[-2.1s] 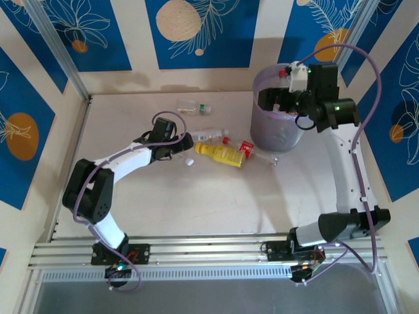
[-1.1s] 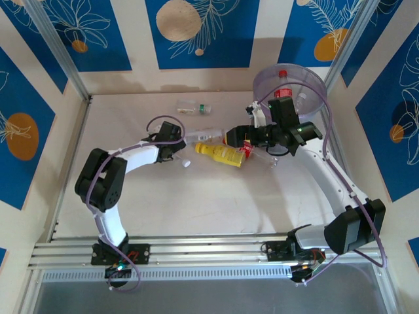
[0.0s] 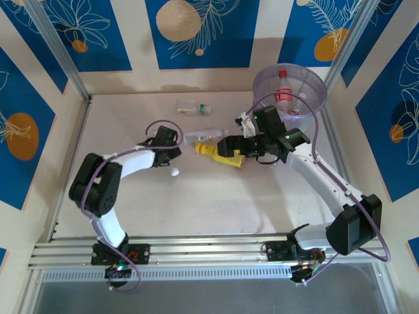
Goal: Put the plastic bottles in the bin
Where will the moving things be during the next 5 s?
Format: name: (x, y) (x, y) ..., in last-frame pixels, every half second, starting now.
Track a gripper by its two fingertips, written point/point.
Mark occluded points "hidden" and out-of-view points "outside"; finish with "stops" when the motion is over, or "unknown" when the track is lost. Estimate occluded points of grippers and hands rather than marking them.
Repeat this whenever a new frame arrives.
clear bottle with white cap and red-white label: (165, 150) (175, 148) (185, 146) (196, 144) (215, 115) (234, 86) (254, 83) (273, 80) (285, 79) (276, 89) (273, 100)
robot's left gripper: (160, 157)/(174, 150) (189, 148)/(197, 147) (192, 146)/(201, 148) (193, 146)/(203, 148) (188, 140)/(202, 146) (179, 144)/(195, 145) (177, 155)/(195, 150) (176, 158)/(194, 151) (175, 158)/(193, 151) stops
robot's right gripper: (219, 151)/(236, 150) (208, 139)/(224, 143) (195, 130)/(212, 134) (192, 129)/(202, 132) (198, 115)/(207, 117) (230, 75)/(241, 76) (284, 54)/(296, 56) (302, 57)/(314, 60) (284, 64)/(295, 66) (272, 79)/(282, 81) (262, 85)/(277, 88)

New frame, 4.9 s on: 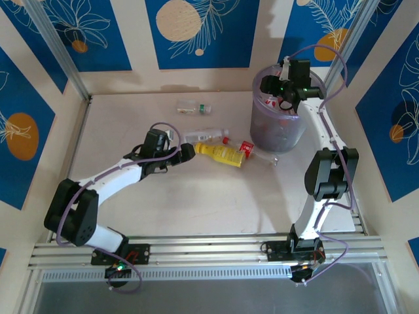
clear bottle with white cap and red-white label: (274, 97) (272, 111) stops
clear bottle with white label: (205, 135) (205, 135) (205, 135) (205, 136) (204, 136) (204, 137) (198, 131) (193, 126) (196, 130) (201, 129) (209, 119)
robot's left gripper: (174, 159)/(192, 153) (173, 159)/(192, 153) (173, 154)/(193, 150) (185, 127)/(204, 133) (194, 128)/(209, 139) (192, 134)/(203, 144) (189, 139)/(198, 145) (183, 130)/(193, 134) (189, 138)/(198, 140) (193, 138)/(202, 140) (187, 135)/(203, 140)
robot's right gripper: (264, 85)/(277, 87) (260, 89)/(279, 92) (265, 76)/(287, 78) (268, 87)/(291, 90) (259, 111)/(280, 113) (251, 119)/(271, 122) (247, 120)/(266, 123) (223, 117)/(241, 119) (200, 120)/(216, 124) (193, 120)/(204, 123) (195, 111)/(206, 112)

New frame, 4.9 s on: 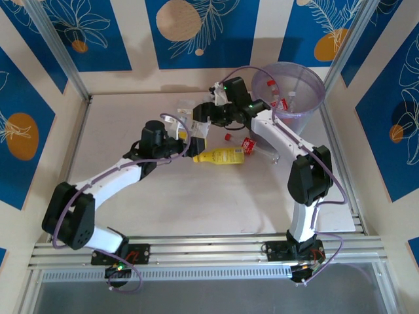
clear bottle with white label: (202, 127) (240, 85) (286, 65) (309, 71) (304, 85) (294, 97) (292, 101) stops
yellow bottle: (220, 156) (220, 156) (220, 156) (220, 156) (220, 156) (220, 156) (219, 160) (216, 166) (212, 156) (214, 147) (219, 145)
robot's left gripper: (189, 136)/(205, 141) (176, 148)/(194, 146) (188, 171)/(203, 158) (197, 173)/(210, 157) (201, 166)/(213, 150) (200, 166)/(212, 149) (199, 167)/(210, 152) (199, 167)/(205, 158) (201, 153)/(206, 147) (204, 132)/(208, 127) (211, 132)/(215, 127)
robot's right gripper: (194, 117)/(204, 119) (220, 79)/(233, 78) (288, 49)/(304, 52) (307, 64)/(323, 67) (303, 80)/(318, 83) (293, 83)/(315, 86) (283, 79)/(307, 80) (251, 111)/(272, 109) (227, 145)/(244, 144) (219, 151)/(235, 151) (214, 153)/(229, 152)

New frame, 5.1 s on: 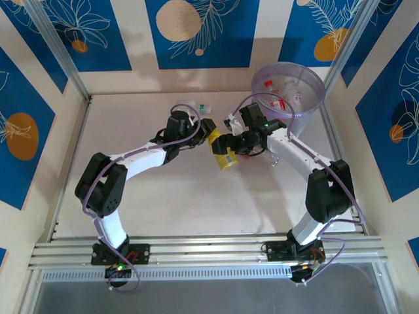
yellow bottle: (220, 145) (234, 128) (249, 111) (260, 98) (268, 91) (276, 83) (280, 83) (281, 88) stops
robot's left gripper: (212, 131)/(216, 126) (212, 130)/(221, 119) (198, 125)/(209, 114) (182, 155)/(198, 145) (180, 159)/(197, 150) (177, 159)/(196, 152) (178, 161)/(196, 153) (180, 158)/(199, 151) (181, 155)/(200, 149) (173, 153)/(192, 146) (164, 157)/(183, 150)
robot's right gripper: (214, 151)/(228, 151) (216, 149)/(226, 150) (232, 128)/(243, 128) (265, 94)/(278, 94) (277, 68)/(290, 68) (273, 79)/(285, 80) (273, 97)/(285, 99) (270, 93)/(289, 96) (274, 77)/(298, 78) (229, 114)/(248, 102) (228, 143)/(242, 130)

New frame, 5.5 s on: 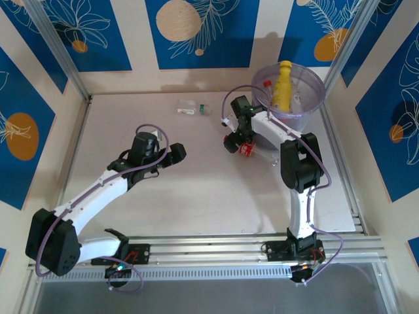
clear bottle with white cap and red-white label: (270, 117) (270, 117) (270, 117) (270, 117) (270, 117) (271, 118) (273, 123) (275, 128) stops
yellow bottle: (283, 90) (283, 90) (283, 90) (283, 90) (282, 90) (282, 92) (284, 96) (286, 100) stops
cola bottle with red cap and label: (251, 150) (250, 154) (249, 155) (249, 146) (269, 108) (286, 79) (293, 86) (300, 92) (304, 96) stops
translucent purple bin: (286, 105) (286, 105) (286, 105) (286, 105) (286, 106) (286, 107) (289, 111) (291, 114) stops
cola bottle with red cap and label: (278, 107) (278, 107) (278, 107) (278, 107) (278, 108) (278, 109) (279, 113) (280, 117) stops
robot's right gripper: (232, 148)/(245, 135) (231, 155)/(243, 145) (231, 156)/(239, 148) (223, 142)/(231, 134) (227, 88)/(238, 78) (266, 58)/(280, 54) (265, 70)/(278, 67) (294, 75)/(307, 76) (292, 80)/(310, 82) (290, 79)/(314, 81) (287, 111)/(313, 112)

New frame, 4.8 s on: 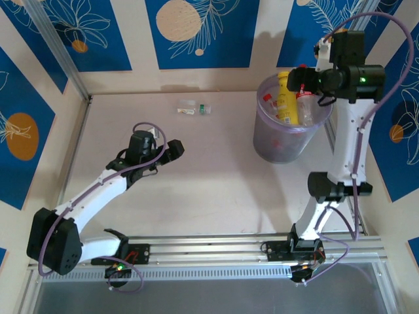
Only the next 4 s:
small clear bottle with green band: (193, 108) (193, 108) (193, 108) (193, 108) (194, 114) (193, 117) (192, 117) (191, 113) (197, 122)
robot's left gripper: (162, 155)/(180, 147) (171, 128)/(191, 126) (189, 92)/(205, 100) (187, 94)/(204, 100) (186, 104)/(201, 109) (182, 117)/(199, 124) (186, 120)/(198, 126) (186, 119)/(196, 123) (189, 127)/(198, 129)
robot's right gripper: (295, 83)/(321, 84) (273, 133)/(298, 131) (254, 150)/(275, 143) (253, 160)/(272, 154) (254, 159)/(274, 154) (253, 160)/(273, 154) (255, 160)/(275, 154) (251, 156)/(271, 152) (227, 138)/(245, 139)

